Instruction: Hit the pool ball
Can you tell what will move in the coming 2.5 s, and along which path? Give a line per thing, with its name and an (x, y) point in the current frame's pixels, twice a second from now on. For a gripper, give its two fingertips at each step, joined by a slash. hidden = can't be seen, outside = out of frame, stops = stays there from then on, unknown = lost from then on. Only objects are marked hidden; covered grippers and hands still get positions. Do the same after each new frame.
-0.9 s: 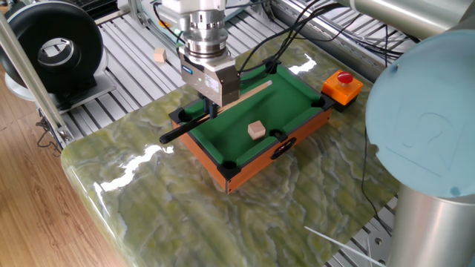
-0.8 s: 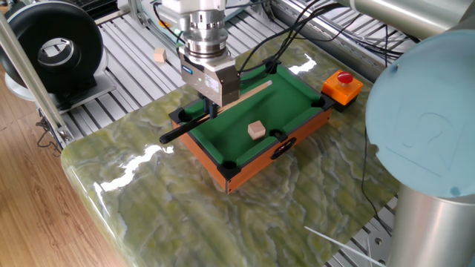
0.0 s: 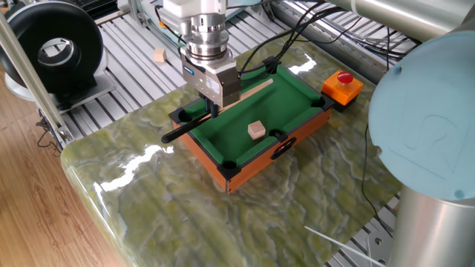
wooden pool cue with black handle: (216, 111) (214, 108) (212, 105) (210, 105) (207, 102) (214, 112)
robot gripper: (208, 113)/(215, 117) (206, 110)/(212, 115) (203, 107)/(210, 112) (202, 106)/(209, 111) (199, 105)/(206, 110) (191, 98)/(206, 114)

